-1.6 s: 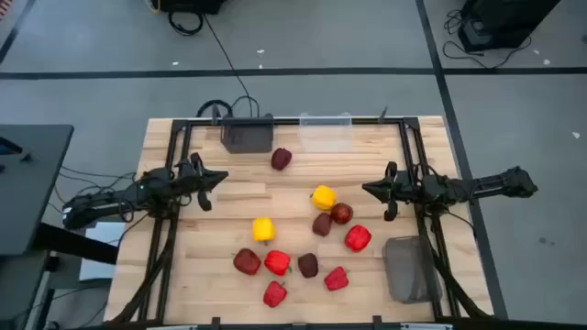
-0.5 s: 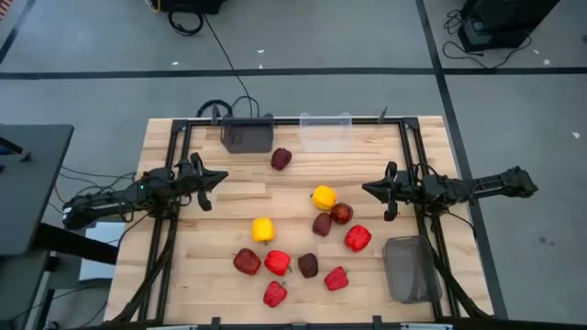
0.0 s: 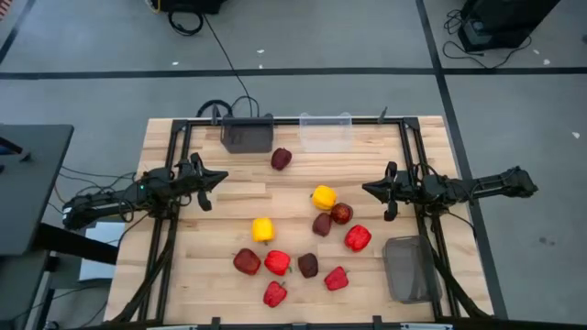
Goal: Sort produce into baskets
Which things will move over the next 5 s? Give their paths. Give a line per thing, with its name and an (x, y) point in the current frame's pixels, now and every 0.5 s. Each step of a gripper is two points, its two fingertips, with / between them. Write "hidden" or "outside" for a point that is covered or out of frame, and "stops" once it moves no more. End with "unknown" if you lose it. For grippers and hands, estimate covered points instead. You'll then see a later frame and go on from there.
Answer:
glossy red apple: (341, 214) (341, 214) (341, 214) (341, 214) (341, 214) hidden hidden (366, 210) (351, 210) (305, 199) (277, 190)
robot's left gripper: (228, 174)/(228, 174) (228, 172)/(228, 172) (225, 166)/(225, 166) (225, 152)/(229, 158) (231, 154)/(235, 160) (235, 158)/(239, 164) (237, 160)/(240, 165) (231, 150)/(236, 156) (235, 152)/(239, 159) (254, 176)/(254, 193) (264, 176)/(263, 202)
robot's right gripper: (362, 187)/(362, 185) (367, 176)/(367, 174) (372, 166)/(372, 164) (357, 179)/(362, 170) (343, 199)/(349, 185) (340, 221)/(344, 200) (341, 223)/(345, 203) (356, 215)/(363, 198) (359, 220)/(368, 204) (288, 208)/(294, 188) (271, 197)/(275, 182)

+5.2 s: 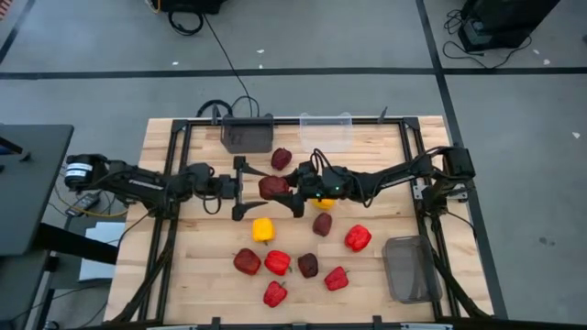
glossy red apple: (273, 188) (273, 186) (257, 149) (238, 123) hidden hidden hidden hidden (232, 134) stops
robot's left gripper: (269, 176)/(268, 202) (278, 174)/(278, 198) (254, 138)/(264, 155) (233, 117)/(246, 131) (232, 118)/(245, 132) (245, 122)/(256, 137) (268, 137)/(278, 155) (280, 143)/(289, 160) (279, 151)/(285, 166) (280, 145)/(285, 161) (264, 124)/(272, 140)
robot's right gripper: (270, 192)/(274, 178) (270, 191)/(275, 176) (281, 175)/(294, 161) (286, 167)/(300, 155) (292, 167)/(306, 154) (293, 174)/(306, 160) (310, 173)/(325, 159) (319, 179)/(335, 164) (325, 183)/(341, 169) (333, 191)/(348, 179) (333, 195)/(346, 182)

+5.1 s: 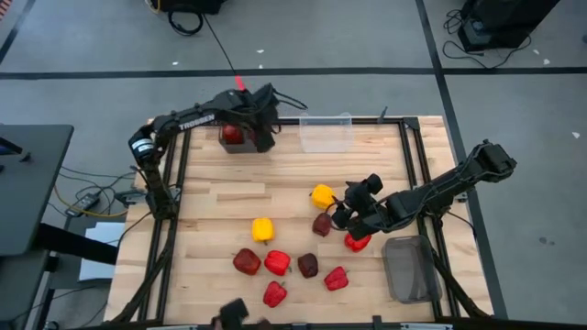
dark red apple: (322, 225) (322, 225) (322, 225) (322, 225) (322, 225) (322, 225) hidden hidden (313, 213) hidden hidden
robot's left gripper: (257, 121)/(265, 137) (242, 114)/(252, 128) (258, 122)/(267, 139) (300, 175)/(296, 197) (317, 200)/(327, 218) (322, 210)/(333, 227) (313, 219)/(325, 237) (305, 193)/(315, 211) (311, 193)/(315, 209) (316, 212)/(311, 234) (308, 217)/(305, 233)
robot's right gripper: (333, 196)/(346, 183) (328, 192)/(341, 178) (329, 190)/(342, 176) (334, 198)/(346, 184) (352, 195)/(367, 184) (356, 198)/(370, 186) (357, 198)/(371, 184) (357, 197)/(371, 184) (358, 200)/(372, 187) stops

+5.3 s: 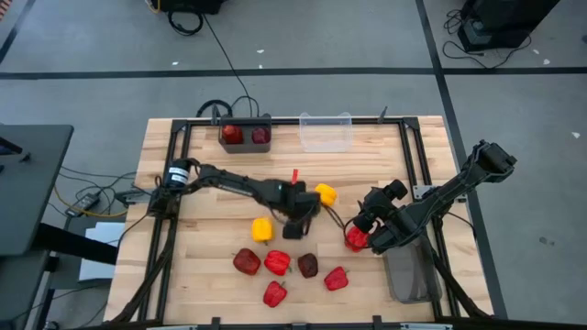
large red apple: (247, 261) (247, 261) (247, 261) (247, 261) (247, 261) hidden hidden hidden (232, 259) hidden hidden
robot's left gripper: (302, 204)/(301, 218) (278, 142)/(282, 155) (246, 110)/(256, 122) (241, 117)/(253, 131) (254, 173)/(257, 189) (262, 235)/(259, 256) (259, 249)/(254, 274) (246, 250)/(241, 271) (244, 247)/(242, 264) (252, 188)/(255, 204) (251, 116)/(261, 129)

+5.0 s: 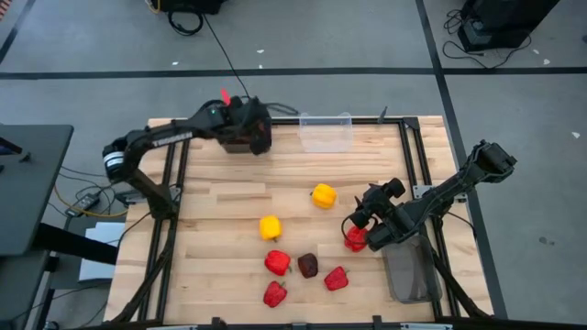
dark brown apple: (308, 265) (308, 265) (308, 265) (308, 265) (308, 265) hidden (317, 269) (317, 270) (311, 239) hidden hidden
robot's left gripper: (251, 116)/(261, 129) (244, 119)/(253, 132) (239, 130)/(247, 144) (290, 175)/(292, 193) (312, 243)/(304, 260) (321, 260)/(310, 275) (331, 254)/(320, 277) (323, 259)/(316, 275) (318, 233)/(315, 247) (292, 164)/(295, 177) (258, 111)/(266, 120)

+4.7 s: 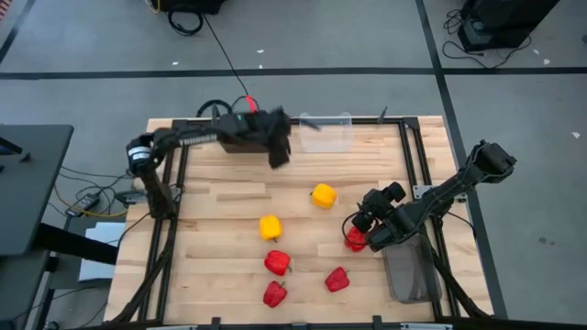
robot's left gripper: (276, 135)/(282, 146) (256, 112)/(263, 122) (259, 116)/(267, 128) (259, 109)/(270, 125) (263, 136)/(271, 152) (277, 187)/(280, 207) (277, 190)/(280, 209) (281, 186)/(285, 206) (290, 188)/(295, 207) (290, 181)/(295, 199) (289, 180)/(295, 198)
robot's right gripper: (358, 203)/(371, 191) (357, 201)/(371, 189) (357, 201)/(370, 190) (357, 201)/(370, 190) (350, 216)/(361, 202) (326, 220)/(334, 202) (321, 204)/(329, 189) (320, 197)/(328, 182) (328, 204)/(334, 188) (326, 200)/(334, 180) (323, 207)/(330, 189)

